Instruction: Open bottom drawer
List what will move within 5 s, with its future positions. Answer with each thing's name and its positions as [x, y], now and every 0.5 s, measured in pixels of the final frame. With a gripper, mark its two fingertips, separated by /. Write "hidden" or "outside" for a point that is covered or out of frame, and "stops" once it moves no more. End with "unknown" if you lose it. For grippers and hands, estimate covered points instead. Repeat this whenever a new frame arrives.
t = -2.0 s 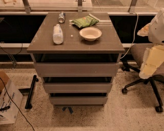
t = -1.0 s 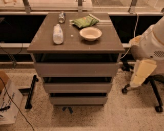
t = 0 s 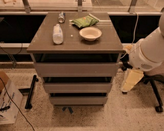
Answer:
robot gripper: [123, 48]/[123, 91] [113, 59]/[108, 97] [104, 67]/[97, 100] [99, 72]/[92, 103] [99, 74]/[92, 104] [103, 78]/[96, 107] [108, 83]/[101, 110] [109, 84]/[102, 110] [110, 86]/[101, 110] [108, 88]/[99, 111] [106, 92]/[96, 112]

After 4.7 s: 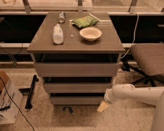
robot gripper: [107, 89]/[98, 111] [105, 93]/[96, 113] [103, 95]/[94, 113] [102, 95]/[92, 111] [100, 95]/[91, 109] [99, 94]/[90, 108] [98, 94]/[89, 108] [96, 95]/[88, 108] [95, 96]/[89, 105] [94, 97]/[91, 104] [94, 97]/[89, 107]

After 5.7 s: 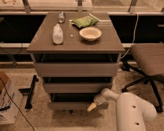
gray bottom drawer: [78, 102] [78, 103] [78, 103] [78, 105] [78, 107] [78, 108] [78, 110] [78, 111] [78, 112] [77, 113] [77, 114]
robot gripper: [94, 98]/[88, 110] [95, 100]/[90, 112] [96, 101]/[91, 114] [96, 105]/[92, 116] [96, 109]/[93, 119] [96, 112]/[93, 122] [96, 113]/[91, 126] [96, 114]/[90, 130] [96, 117]/[90, 130] [96, 119]/[91, 130] [96, 122]/[92, 130]

